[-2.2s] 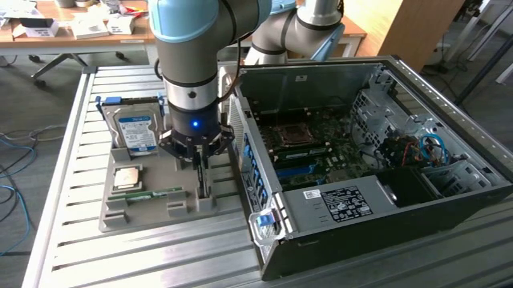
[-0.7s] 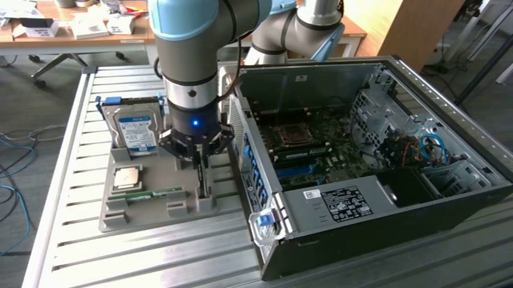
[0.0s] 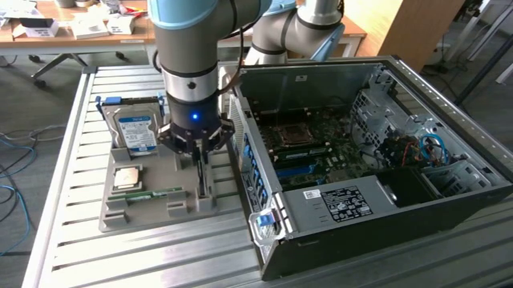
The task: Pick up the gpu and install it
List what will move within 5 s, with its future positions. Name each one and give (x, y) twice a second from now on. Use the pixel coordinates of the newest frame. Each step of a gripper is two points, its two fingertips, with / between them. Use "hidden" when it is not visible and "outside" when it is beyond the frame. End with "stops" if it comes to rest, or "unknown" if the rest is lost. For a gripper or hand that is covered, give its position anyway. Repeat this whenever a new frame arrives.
graphics card: (200, 163) (200, 160) (200, 156) (200, 150) (199, 144) (198, 138) (198, 129) (197, 118) (197, 109) (199, 102) (206, 99)
gripper: (206, 160)/(197, 161) (205, 157)/(197, 158) (205, 153)/(196, 153) (205, 147)/(196, 148) (204, 141)/(195, 142) (204, 134)/(194, 135) (203, 126)/(194, 127) (203, 116)/(192, 117) (202, 104)/(191, 105) (201, 97)/(190, 97) (201, 92)/(190, 93)

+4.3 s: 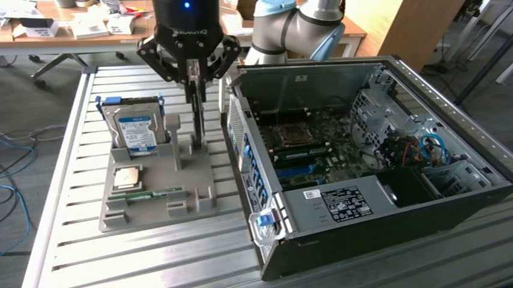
graphics card: (196, 103) (203, 100) (210, 98) (217, 95) (224, 92) (236, 91) (246, 90) (256, 90) (267, 89) (277, 88) (287, 88)
gripper: (201, 99)/(191, 100) (201, 93)/(190, 94) (201, 91)/(190, 92) (220, 89)/(209, 90) (229, 89)/(218, 89) (239, 88)/(228, 88) (249, 87)/(238, 87) (259, 86)/(249, 87) (269, 85)/(259, 86) (279, 84)/(269, 85) (290, 83)/(280, 84)

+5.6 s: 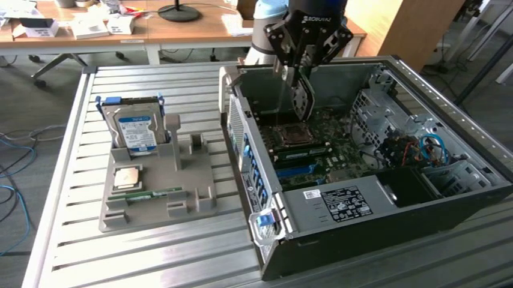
graphics card: (301, 86) (311, 86) (321, 85) (330, 84) (337, 83) (341, 83) (344, 82) (346, 82) (349, 81) (352, 80) (355, 80)
gripper: (303, 82)/(294, 83) (313, 81)/(304, 82) (322, 80)/(313, 81) (331, 80)/(322, 80) (338, 79)/(329, 79) (343, 78)/(335, 79) (346, 78)/(338, 79) (347, 78)/(338, 79) (352, 78)/(344, 78) (356, 77)/(348, 78) (360, 77)/(352, 78)

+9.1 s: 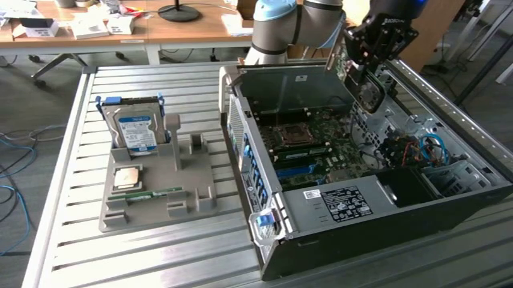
graphics card: (360, 80) (358, 80) (357, 80) (355, 79) (354, 79) (353, 79) (352, 79) stops

